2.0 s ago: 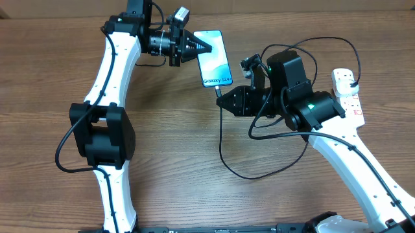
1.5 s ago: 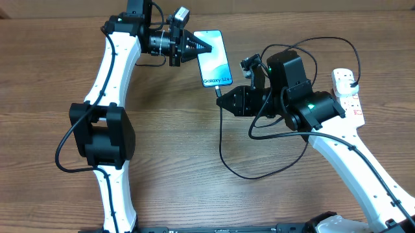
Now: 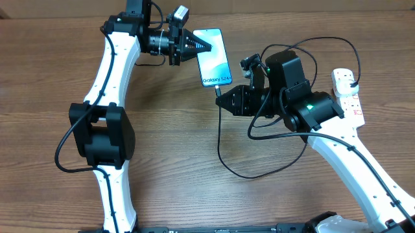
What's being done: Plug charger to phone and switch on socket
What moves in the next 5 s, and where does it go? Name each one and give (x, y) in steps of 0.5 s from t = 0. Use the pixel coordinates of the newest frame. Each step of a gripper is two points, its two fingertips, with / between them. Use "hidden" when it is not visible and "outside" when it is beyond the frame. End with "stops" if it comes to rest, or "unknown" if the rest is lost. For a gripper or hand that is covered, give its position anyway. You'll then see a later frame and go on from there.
Galaxy smartphone: (213, 58) (213, 57) (213, 57) (212, 57) (212, 57) (211, 56) (212, 58) (215, 62) (213, 65) (208, 67) (207, 81)
black charger cable plug: (218, 91) (218, 91) (218, 91) (219, 91) (219, 90) (219, 89) (219, 90) (222, 93) (220, 97) (215, 98) (212, 109)
robot's left gripper: (211, 48)/(211, 47) (211, 47)/(211, 47) (211, 47)/(211, 47) (211, 47)/(211, 47) (210, 47)/(210, 47) (210, 47)/(210, 47) (210, 47)/(210, 47) (215, 51)/(216, 51) (211, 56)/(212, 56) (206, 58)/(207, 58) (204, 66)/(204, 66)
robot's right gripper: (219, 101)/(219, 101) (219, 101)/(219, 101) (220, 101)/(220, 101) (221, 100)/(221, 100) (222, 99)/(222, 99) (220, 96)/(220, 96) (220, 95)/(220, 95) (222, 91)/(229, 93) (225, 93)/(237, 96) stops

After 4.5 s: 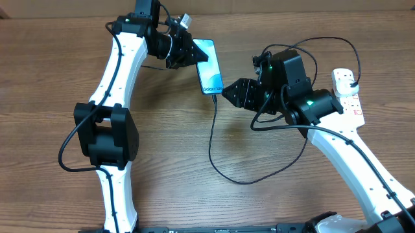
Galaxy smartphone: (208, 67) (207, 81) (205, 91) (204, 94) (203, 95) stops
black charger cable plug: (215, 98) (212, 109) (210, 117) (209, 120) (206, 120) stops
robot's left gripper: (206, 58)/(207, 58) (204, 66)/(204, 66) (204, 87)/(204, 87) (201, 87)/(202, 87) (198, 89)/(201, 87) (192, 90)/(200, 86) (183, 89)/(197, 84) (154, 36)/(178, 30) (153, 27)/(182, 20) stops
robot's right gripper: (225, 93)/(237, 96) (226, 93)/(239, 96) (227, 94)/(240, 98) (227, 94)/(240, 98) (228, 94)/(241, 98) (228, 97)/(242, 101) (232, 105)/(246, 108) (305, 84)/(310, 87) (373, 95)/(373, 95) (373, 101)/(373, 101) (369, 102)/(369, 102)

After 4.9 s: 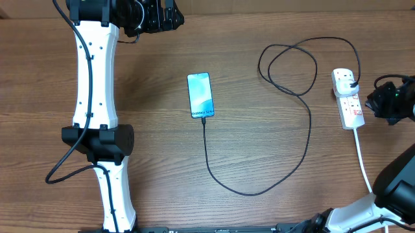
robot's right gripper: (369, 103)/(369, 103) (369, 100)/(369, 100) (372, 98)/(372, 98) (371, 94)/(371, 94) (358, 100)/(358, 100) (359, 96)/(359, 96) (356, 96)/(356, 96) (347, 98)/(347, 98) (351, 98)/(351, 98) (361, 93)/(361, 93) (356, 95)/(356, 95)

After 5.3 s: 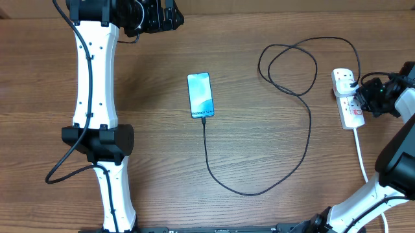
robot's right gripper: (356, 95)/(356, 95) (356, 94)/(356, 94) (358, 92)/(358, 92) (356, 94)/(356, 94) (352, 98)/(352, 98) (350, 98)/(350, 98) (390, 91)/(390, 91) (406, 76)/(406, 76) (380, 79)/(380, 79) (328, 100)/(349, 107) (331, 101)/(354, 111)

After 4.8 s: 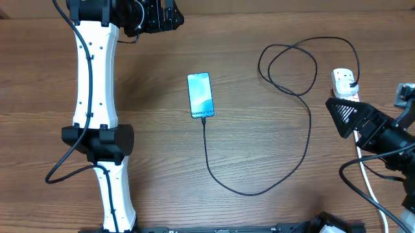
robot's left gripper: (153, 27)/(182, 20) (153, 27)/(182, 20) (152, 27)/(182, 20) (152, 27)/(182, 20) (152, 27)/(182, 21) (152, 27)/(182, 21) (152, 27)/(182, 21) (153, 33)/(182, 26) (144, 42)/(175, 40) (135, 73)/(169, 80) (130, 109)/(164, 117)
robot's right gripper: (329, 102)/(351, 112) (317, 89)/(349, 90) (303, 106)/(339, 104) (291, 131)/(322, 129) (286, 137)/(316, 133) stops

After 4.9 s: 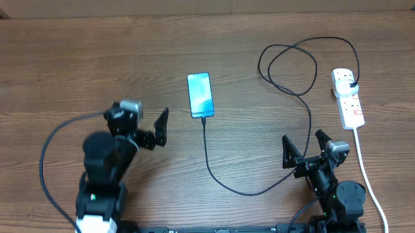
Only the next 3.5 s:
robot's left gripper: (132, 103)/(165, 111) (124, 120)/(159, 128) (125, 128)/(160, 136) (125, 134)/(159, 141) stops

